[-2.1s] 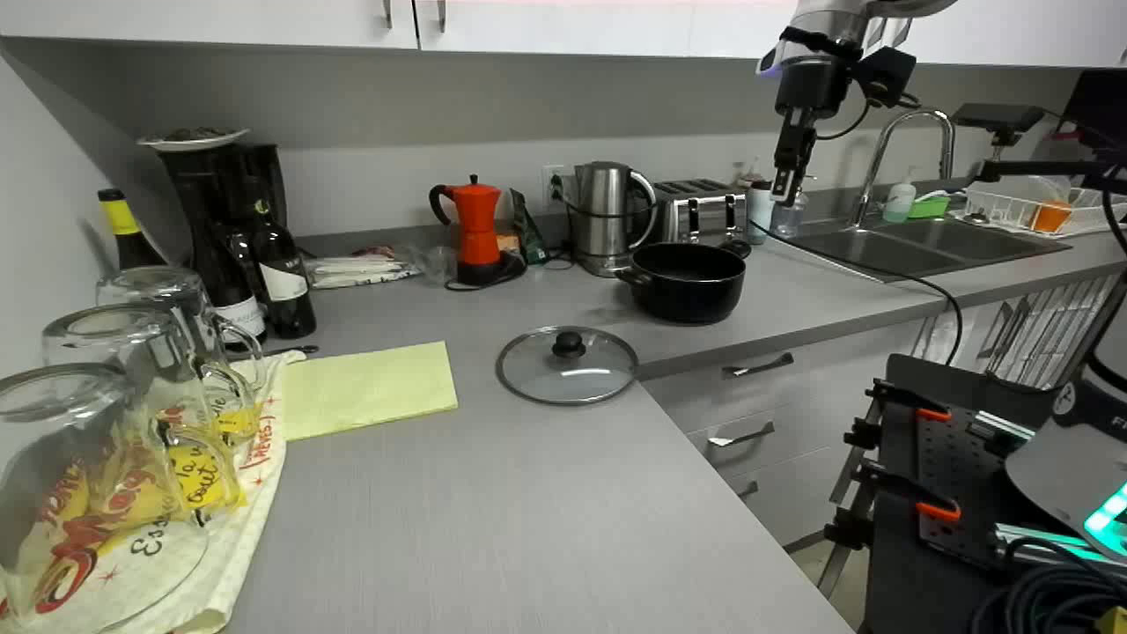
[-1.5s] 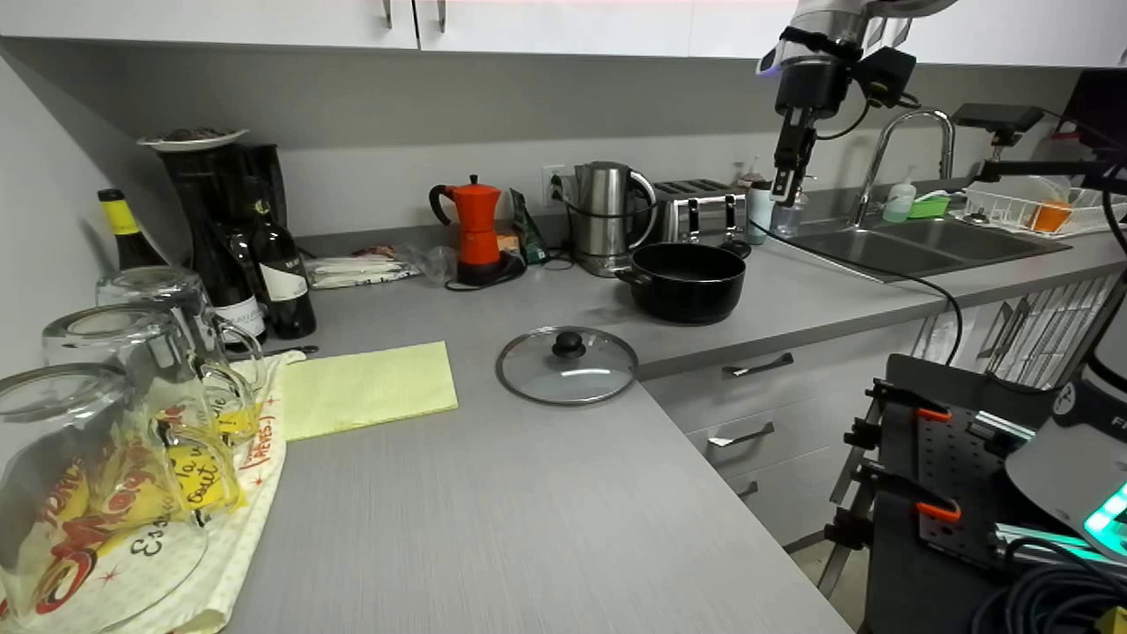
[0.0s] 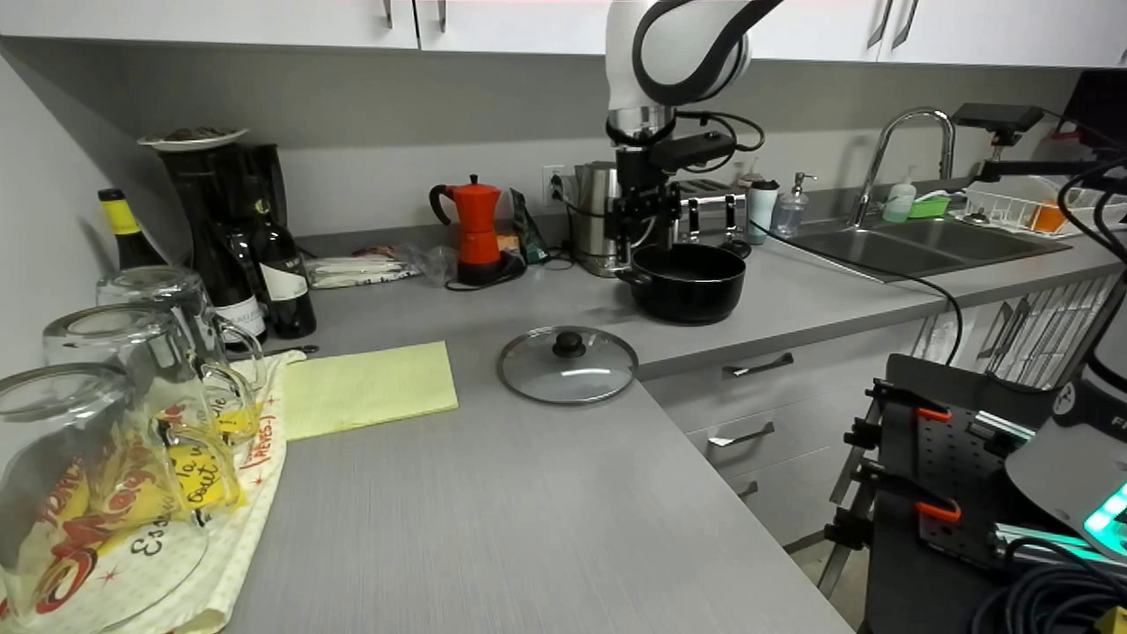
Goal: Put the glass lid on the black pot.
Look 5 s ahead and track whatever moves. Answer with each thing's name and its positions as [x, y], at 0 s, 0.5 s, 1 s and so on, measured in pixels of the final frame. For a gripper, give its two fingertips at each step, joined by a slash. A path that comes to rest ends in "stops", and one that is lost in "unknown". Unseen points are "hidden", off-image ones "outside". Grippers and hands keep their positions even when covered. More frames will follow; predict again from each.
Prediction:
glass lid with black knob: [567, 363] [567, 363] [567, 363] [567, 363] [567, 362] [566, 361] [567, 346] [592, 313] [631, 284] [664, 266] [680, 255]
black robot gripper: [622, 262]/[667, 248] [586, 297]/[629, 280] [562, 328]/[602, 308] [555, 347]/[595, 325] [556, 350]/[586, 334] [557, 349]/[577, 338] [558, 334]/[578, 324] [583, 300]/[602, 293] [622, 271]/[641, 266] [655, 252]/[673, 248] [671, 240]/[690, 238]

